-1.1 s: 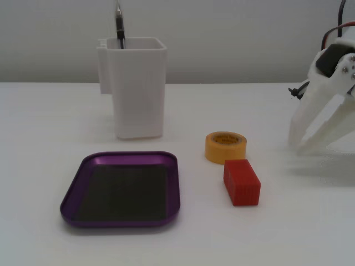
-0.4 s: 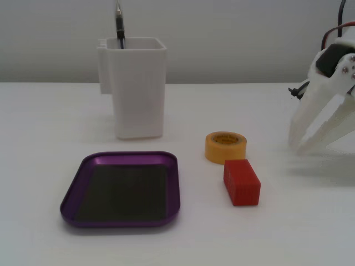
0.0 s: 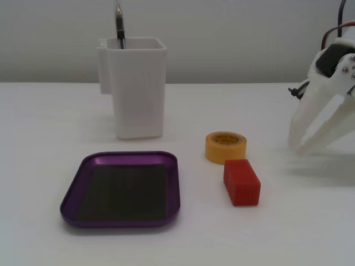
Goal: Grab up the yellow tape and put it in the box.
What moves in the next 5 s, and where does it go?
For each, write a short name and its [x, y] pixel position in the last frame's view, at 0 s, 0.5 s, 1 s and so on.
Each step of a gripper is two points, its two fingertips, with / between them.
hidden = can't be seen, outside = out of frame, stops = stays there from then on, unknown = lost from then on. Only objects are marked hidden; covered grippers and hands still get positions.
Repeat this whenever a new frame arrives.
yellow tape roll: [226, 147] [226, 147] [226, 147] [226, 147] [226, 147] [226, 147] [218, 144] [196, 137] [174, 130] [155, 146] [136, 162]
white robot gripper: [292, 148]/[298, 154] [281, 123]/[286, 130] [249, 100]/[273, 107] [236, 132]/[269, 133] [228, 141]/[261, 142] [230, 146]/[263, 147] [223, 148]/[254, 150] [201, 142]/[226, 146] [179, 136]/[198, 142] [154, 117]/[183, 120] [128, 98]/[168, 99]

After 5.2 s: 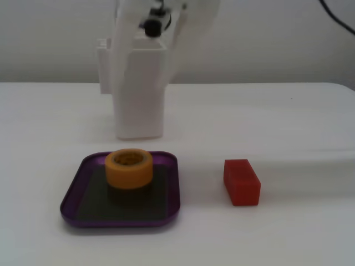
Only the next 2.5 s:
white robot gripper: [118, 91]/[161, 90] outside [273, 73]/[304, 90] [283, 98]/[306, 112] [294, 129]/[309, 139] [303, 154]/[312, 160]

